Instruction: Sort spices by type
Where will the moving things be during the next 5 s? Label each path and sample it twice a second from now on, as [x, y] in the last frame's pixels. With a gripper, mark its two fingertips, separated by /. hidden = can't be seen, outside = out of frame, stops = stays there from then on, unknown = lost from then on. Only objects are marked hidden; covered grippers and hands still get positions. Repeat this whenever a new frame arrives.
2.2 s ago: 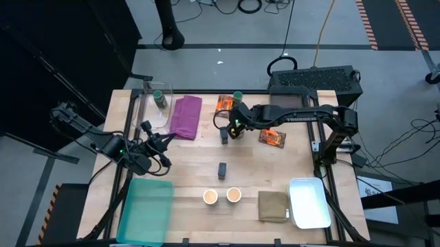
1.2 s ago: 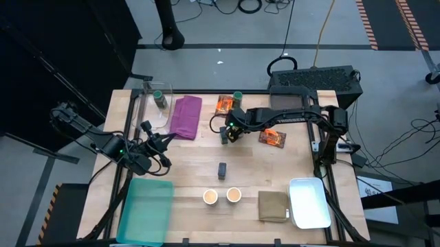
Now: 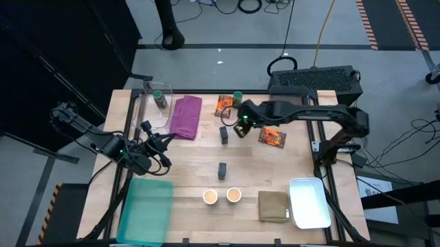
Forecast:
spice jar with tan and white lid: [244, 127] [267, 159] [295, 180] [302, 183] [303, 188] [304, 194] [303, 196] [302, 193] [302, 192] stops
robot's right gripper: [241, 125]/[249, 118] [265, 159]/[271, 150] [290, 182]/[296, 174] [298, 185]/[305, 176] [299, 189]/[306, 180] [300, 196]/[307, 187] [299, 196]/[306, 188] [298, 192]/[305, 184] stops

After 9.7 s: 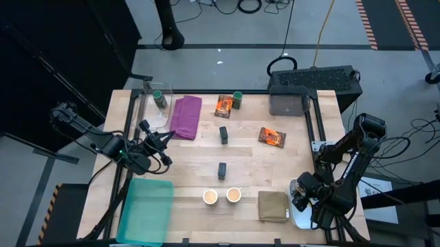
robot's right gripper: [294, 190]/[304, 179] [296, 190]/[306, 179] [296, 188]/[306, 177] [293, 178]/[301, 167] [287, 168]/[296, 156] [284, 165]/[294, 153] [277, 161]/[286, 149] [265, 160]/[274, 147] [255, 157]/[263, 142] [254, 154]/[261, 139] [252, 156]/[259, 141]

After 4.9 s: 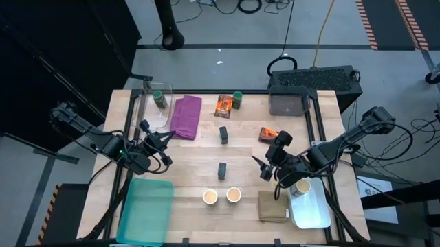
robot's left gripper: [176, 131]/[176, 132] [176, 132]/[177, 132] [189, 141]/[189, 142] [207, 146]/[207, 147] [213, 135]/[214, 135] [229, 132]/[229, 133] stops
robot's right gripper: [253, 155]/[260, 140] [248, 165]/[253, 150] [248, 151]/[255, 136] [257, 135]/[267, 120] [267, 124]/[279, 113] [265, 121]/[277, 112] [264, 120]/[276, 111] [264, 123]/[275, 113] [273, 125]/[284, 114] stops

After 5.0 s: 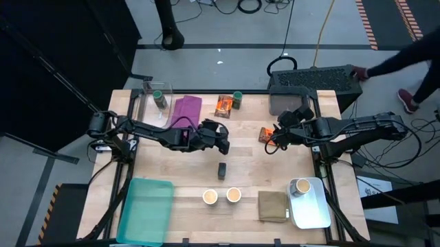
robot's left gripper: [227, 134]/[227, 134] [223, 136]/[227, 138] [218, 127]/[226, 130] [218, 129]/[226, 132] [220, 130]/[227, 133] [217, 130]/[225, 133] [218, 130]/[225, 135] [221, 133]/[227, 138] [221, 129]/[226, 136] [217, 125]/[223, 130] [212, 133]/[220, 138]
robot's right gripper: [275, 124]/[286, 113] [282, 121]/[294, 112] stops

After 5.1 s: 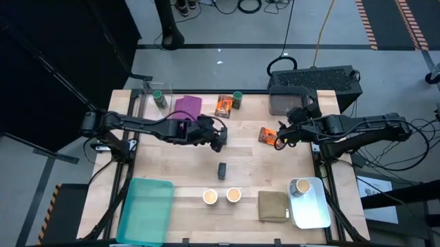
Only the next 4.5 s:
robot's left gripper: [214, 131]/[222, 136] [221, 136]/[228, 140] [223, 134]/[230, 139] [222, 129]/[230, 134] [222, 130]/[230, 136] [224, 127]/[234, 135] [226, 125]/[236, 133] [226, 126]/[236, 133] [221, 125]/[232, 130] [218, 127]/[228, 132]

